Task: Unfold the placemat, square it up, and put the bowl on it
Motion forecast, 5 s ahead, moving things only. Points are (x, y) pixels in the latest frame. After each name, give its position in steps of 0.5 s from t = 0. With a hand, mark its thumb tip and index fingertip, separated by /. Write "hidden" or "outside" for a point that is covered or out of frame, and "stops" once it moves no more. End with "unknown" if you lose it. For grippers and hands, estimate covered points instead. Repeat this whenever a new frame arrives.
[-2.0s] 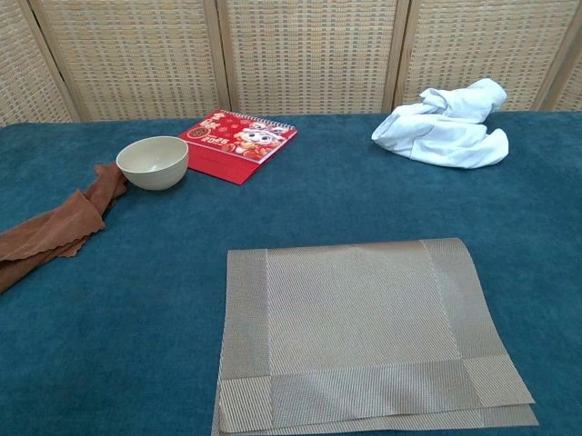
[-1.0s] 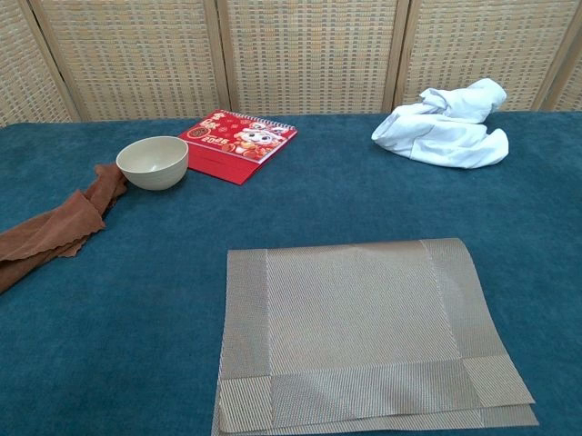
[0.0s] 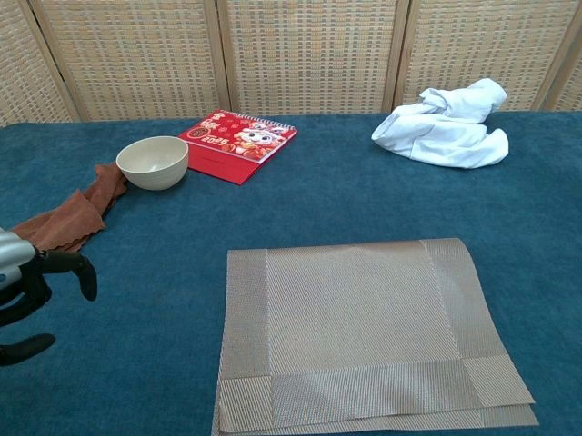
beige woven placemat: (364, 332) (364, 332) (364, 332) (364, 332) (364, 332) (365, 332) (366, 330) (366, 330) (361, 326) (356, 320) (355, 309)
left robot hand: (53, 339)/(92, 298) (149, 379)/(173, 352) (185, 419)/(208, 393) (204, 426)/(223, 402) (217, 427)/(234, 406) (228, 425)/(243, 409) (237, 416)/(249, 407) (237, 411)/(243, 408) (225, 356)/(230, 354) (236, 263)/(240, 260) (254, 183)/(257, 179)

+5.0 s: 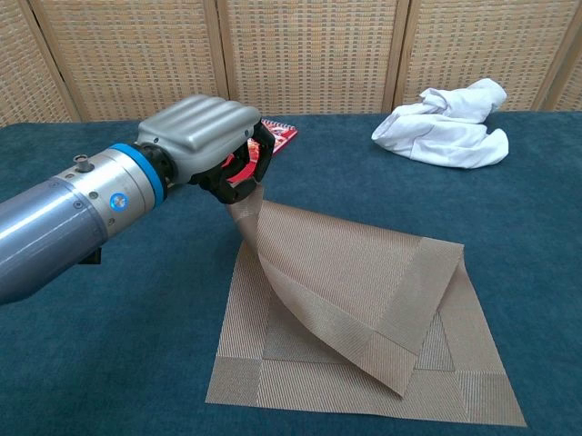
beige woven placemat: (355, 309) (354, 301) (353, 292) (352, 278) (352, 266) (352, 279) stops
left robot hand: (254, 183)/(257, 179) (260, 157)/(263, 154) (261, 134)/(263, 130) (259, 131)/(263, 120) (245, 135)/(258, 102) (210, 133)/(236, 57) (107, 128)/(139, 38) outside outside outside outside

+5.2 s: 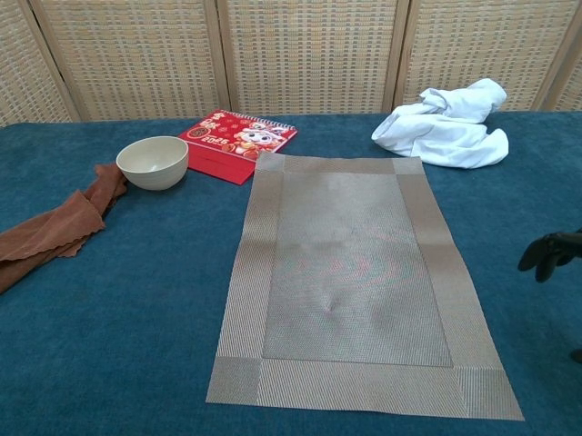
beige woven placemat: (352, 279) (352, 279) (352, 279) (352, 279) (351, 277) (352, 280) (360, 293) (363, 297) (382, 287) (404, 273) (447, 260)
right robot hand: (572, 354)/(539, 280) (552, 394)/(512, 315) (540, 419)/(494, 337) (514, 429)/(473, 348) (497, 397)/(465, 340) (489, 377)/(464, 344) (501, 387)/(478, 358) (505, 388)/(483, 358) (521, 339)/(506, 317) (542, 279)/(533, 267) (580, 227)/(580, 212)

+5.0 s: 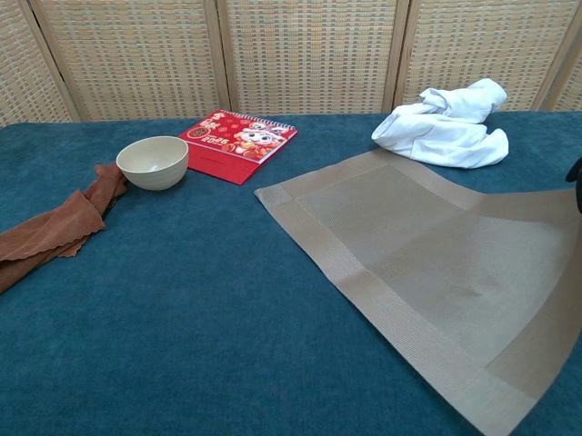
beige woven placemat: (447, 260) (455, 240) (464, 224) (479, 211) (479, 217) (473, 229) stops
left robot hand: outside outside outside outside outside outside outside outside (77, 166)/(113, 95) (187, 189)/(219, 147) (237, 218)/(266, 183)
right robot hand: (580, 227)/(580, 212) (580, 174)/(569, 163) (575, 145)/(564, 141) (580, 118)/(573, 109) (580, 123)/(574, 108) outside outside outside outside outside outside

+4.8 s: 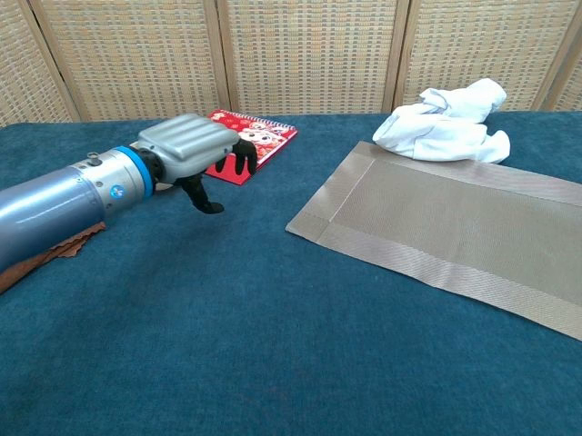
beige woven placemat: (473, 229) (473, 229) (473, 229) (473, 229) (473, 229) (470, 231) (458, 232) (433, 236) (410, 247) (387, 261) (370, 276)
left robot hand: (222, 208)/(252, 173) (260, 233)/(286, 198) (279, 235)/(304, 201) (293, 233)/(313, 211) (300, 225)/(311, 215) (301, 216)/(306, 214) (289, 211)/(294, 210) (265, 213)/(269, 211) (235, 234)/(240, 232) (203, 267)/(210, 264) (190, 302)/(198, 300)

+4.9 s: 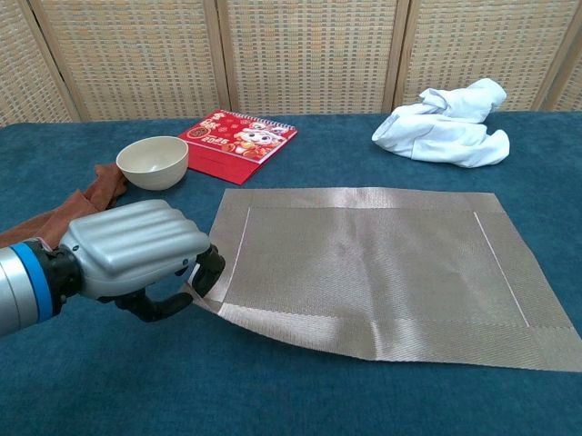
beige woven placemat: (372, 274) (362, 284) (356, 290) stops
cream bowl: (153, 163) (153, 163) (153, 163) (153, 163) (153, 163) (153, 163) (153, 163) (153, 163) (151, 152) (155, 144) (208, 161)
left robot hand: (190, 297)/(198, 294) (187, 324)/(197, 321) (165, 334)/(195, 317) (125, 308)/(195, 224) (111, 219)/(167, 133) (115, 182)/(151, 124) (121, 191)/(141, 152) (135, 194)/(150, 169) (147, 189)/(150, 167) (158, 184)/(148, 162) (206, 206)/(195, 179)

